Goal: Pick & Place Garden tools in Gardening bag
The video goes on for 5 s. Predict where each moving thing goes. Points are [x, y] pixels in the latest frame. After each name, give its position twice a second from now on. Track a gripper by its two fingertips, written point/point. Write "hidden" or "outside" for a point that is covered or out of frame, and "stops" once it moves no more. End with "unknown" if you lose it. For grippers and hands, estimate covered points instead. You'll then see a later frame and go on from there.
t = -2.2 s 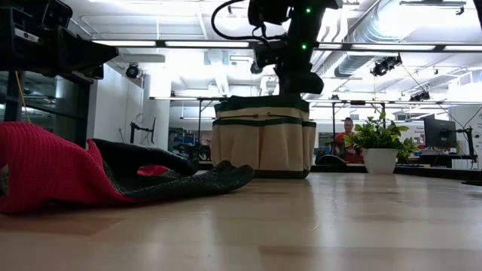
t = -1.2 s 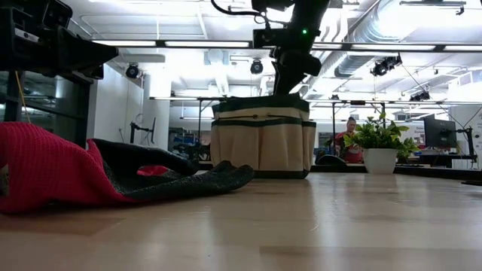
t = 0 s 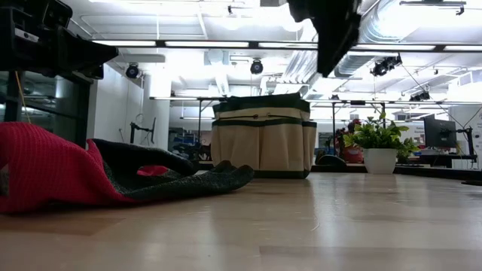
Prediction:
dark-handled pruning shears: [476, 183] [476, 183] [476, 183] [476, 183] [476, 183] [476, 183] [476, 183] [476, 183] [474, 183] [465, 184] [435, 140]
robot's right gripper: [320, 88]/[325, 91] [403, 90]/[414, 92] outside outside outside outside outside outside outside outside [468, 171]/[468, 172]

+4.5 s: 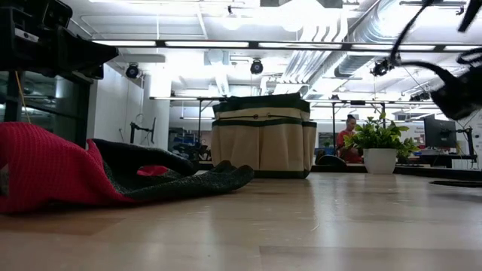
dark-handled pruning shears: [465, 184] [435, 140] [379, 92] [318, 67] [280, 56] [260, 39] [256, 50] [261, 75] [266, 86] [267, 96] [265, 102]
robot's right gripper: outside [468, 171]/[468, 172] [395, 109]/[394, 110] [317, 83]/[317, 84] [281, 74]/[281, 73] [257, 49]/[258, 48] [260, 65]/[261, 64] [262, 96]/[262, 95] [276, 105]/[276, 104] [278, 115]/[278, 114] [276, 121]/[275, 120]

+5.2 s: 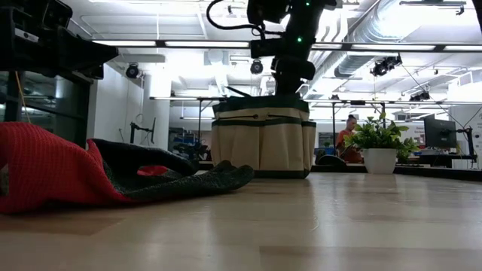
robot's right gripper: [276, 121]/[275, 120] [276, 121]/[276, 120] [276, 121]/[276, 120] [276, 128]/[276, 126] [276, 131]/[275, 129] [276, 129]/[275, 126] [264, 113]/[266, 109] [260, 100]/[261, 95] [231, 78]/[233, 74] [224, 67]/[227, 71] [290, 79]/[291, 81]

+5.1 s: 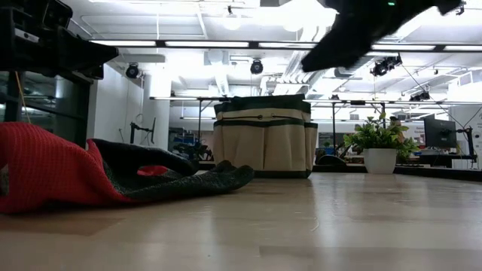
robot's left gripper: [117, 53]/[117, 53] [117, 53]/[117, 53] [117, 53]/[117, 53] [117, 53]/[117, 53] [117, 52]/[117, 51] [126, 66]/[126, 66] [123, 67]/[123, 67] [109, 67]/[109, 67] [95, 80]/[95, 80] [54, 99]/[54, 99] outside
robot's right gripper: [299, 79]/[300, 82] [355, 64]/[351, 73] [374, 44]/[367, 56] [382, 37]/[374, 49] [385, 46]/[376, 58] [381, 62]/[374, 73] [382, 73]/[374, 82] stops

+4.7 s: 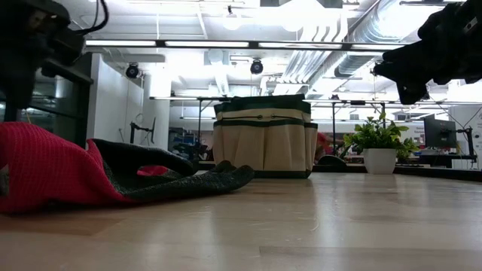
robot's left gripper: [25, 109]/[25, 109] outside outside outside outside outside outside outside outside outside outside

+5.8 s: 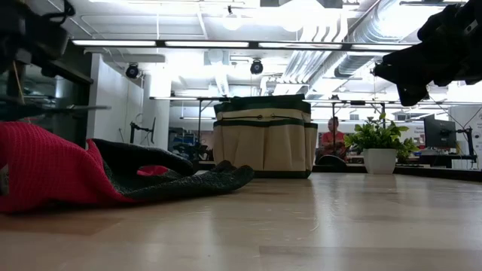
green-handled pruning shears: [26, 111] [54, 105] [113, 87] [156, 65] [200, 33] [239, 31] [253, 38] [262, 45] [261, 61] [261, 77] [261, 87]
robot's left gripper: outside [47, 120]/[48, 120] [104, 103]/[105, 102] [151, 78]/[152, 77] [190, 43]/[192, 43] [229, 37]/[232, 39] [253, 44]/[255, 46] [250, 50]/[252, 52] [247, 74]/[249, 77] [243, 87]/[245, 90] [245, 98]/[246, 100]

